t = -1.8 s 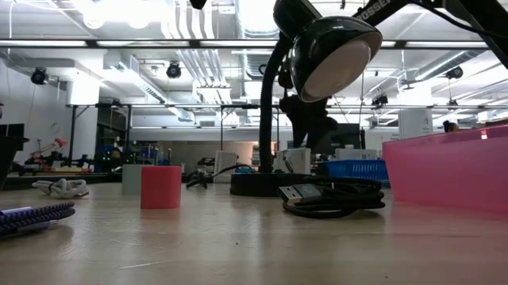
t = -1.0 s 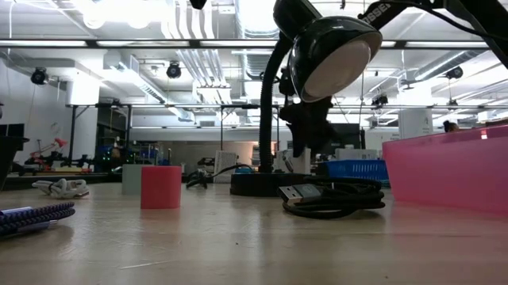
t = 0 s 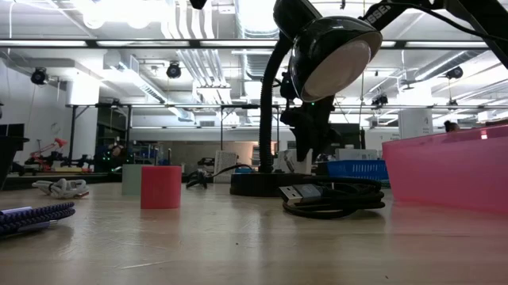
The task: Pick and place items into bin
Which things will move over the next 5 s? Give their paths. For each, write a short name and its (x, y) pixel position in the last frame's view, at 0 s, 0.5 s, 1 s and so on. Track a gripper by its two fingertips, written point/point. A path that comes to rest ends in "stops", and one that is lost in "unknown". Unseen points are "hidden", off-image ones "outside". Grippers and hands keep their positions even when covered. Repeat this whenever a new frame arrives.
white box with product picture: (294, 164) (293, 161) (293, 159) (293, 156) (291, 122) (298, 89) (315, 82) (330, 89) (345, 95) (350, 102) (353, 108)
robot's right gripper: (301, 161)/(309, 163) (303, 162)/(306, 162) (304, 162)/(305, 162) (304, 150)/(305, 150) (303, 118)/(304, 119) (313, 87)/(314, 87) (327, 80)/(328, 81) (356, 90)/(357, 90) (363, 92)/(363, 92) (374, 100)/(373, 100) (379, 109)/(377, 109)

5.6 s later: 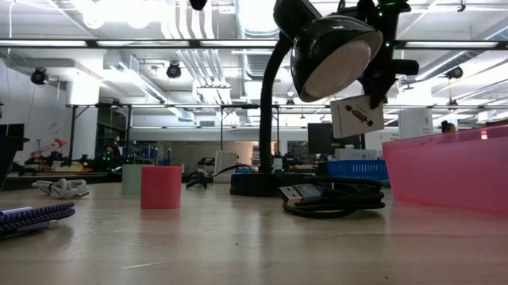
white box with product picture: (357, 116) (359, 124) (360, 134) (358, 141) (361, 135) (361, 135) (360, 135) (366, 139) (374, 145) (362, 135) (365, 138)
robot's right gripper: (373, 109)/(371, 108) (372, 110)/(370, 110) (371, 127)/(369, 127) (374, 133)/(373, 133) (377, 127)/(376, 127) (375, 129)/(375, 128) (374, 130)/(374, 130) (383, 132)/(384, 131) (382, 140)/(384, 140) (371, 131)/(373, 131) (374, 131)/(373, 130)

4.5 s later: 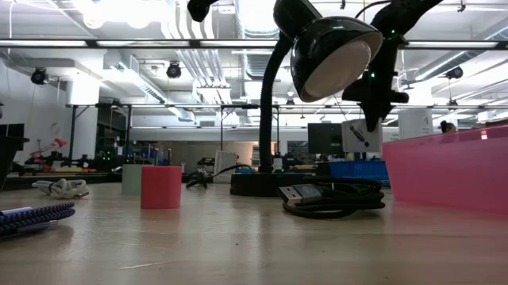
white box with product picture: (362, 135) (365, 138) (366, 140) (362, 144) (361, 158) hidden hidden hidden hidden hidden hidden
robot's right gripper: (371, 131)/(373, 131) (374, 131)/(373, 130) (379, 132)/(378, 131) (372, 132)/(371, 131) (372, 133)/(370, 130) (372, 132)/(370, 131) (370, 132)/(369, 130) (347, 116)/(347, 117) (353, 103)/(351, 107) (362, 104)/(359, 110) (381, 118)/(376, 124)

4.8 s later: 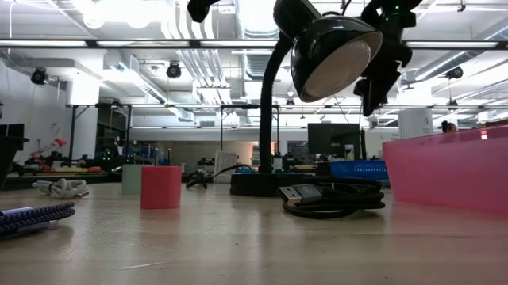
dark teal bundled cable: hidden hidden hidden hidden hidden hidden hidden (378, 128) (378, 103) (393, 69) (426, 45)
robot's right gripper: (372, 110)/(368, 117) (390, 135)/(384, 140) (381, 159)/(374, 161) (390, 170)/(382, 169) (395, 189)/(389, 188) (392, 189)/(389, 188) (393, 187)/(394, 187) (384, 155)/(385, 155) (379, 106)/(379, 106) (388, 73)/(388, 74) (429, 46)/(430, 47)

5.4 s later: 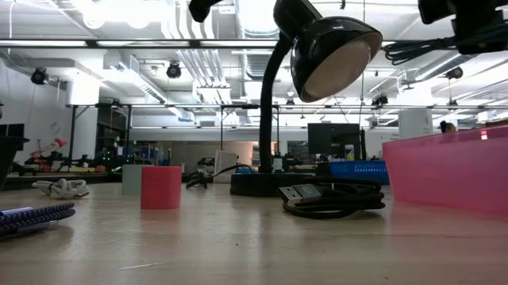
dark teal bundled cable: (449, 44) (459, 37) (460, 60) (460, 74) (464, 127) (466, 152) (467, 158) (467, 180) (460, 192) stops
robot's left gripper: outside outside outside outside outside outside outside outside outside outside (230, 6)/outside
robot's right gripper: (462, 45)/(462, 46) (480, 39)/(480, 40) (496, 66)/(495, 67) (500, 80)/(498, 81) (503, 132)/(501, 133) outside/(506, 152) outside/(506, 149) outside/(504, 149) outside/(494, 142) (430, 59)/(425, 66) (420, 33)/(415, 42)

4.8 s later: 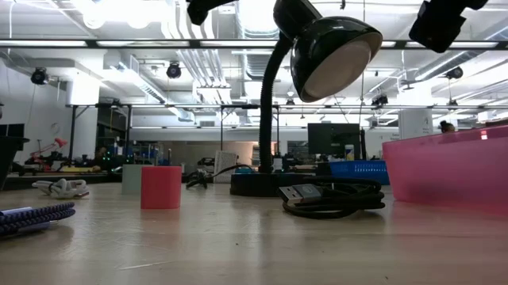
robot's left gripper: outside (203, 29)/(203, 15) (128, 57)/(137, 44) (148, 88)/(152, 76) (166, 107)/(167, 96) (164, 116)/(170, 97) (155, 127)/(163, 111) (148, 130)/(154, 117) (150, 129)/(151, 123) (144, 138)/(140, 132) (132, 174)/(129, 173)
robot's right gripper: (420, 32)/(415, 41) (420, 38)/(417, 45) (420, 40)/(417, 46) (417, 42)/(414, 48) (415, 46)/(413, 51) (416, 46)/(413, 52) (415, 46)/(413, 51) (415, 46)/(413, 51) (412, 48)/(410, 53) (413, 62)/(411, 66) (415, 67)/(413, 71)

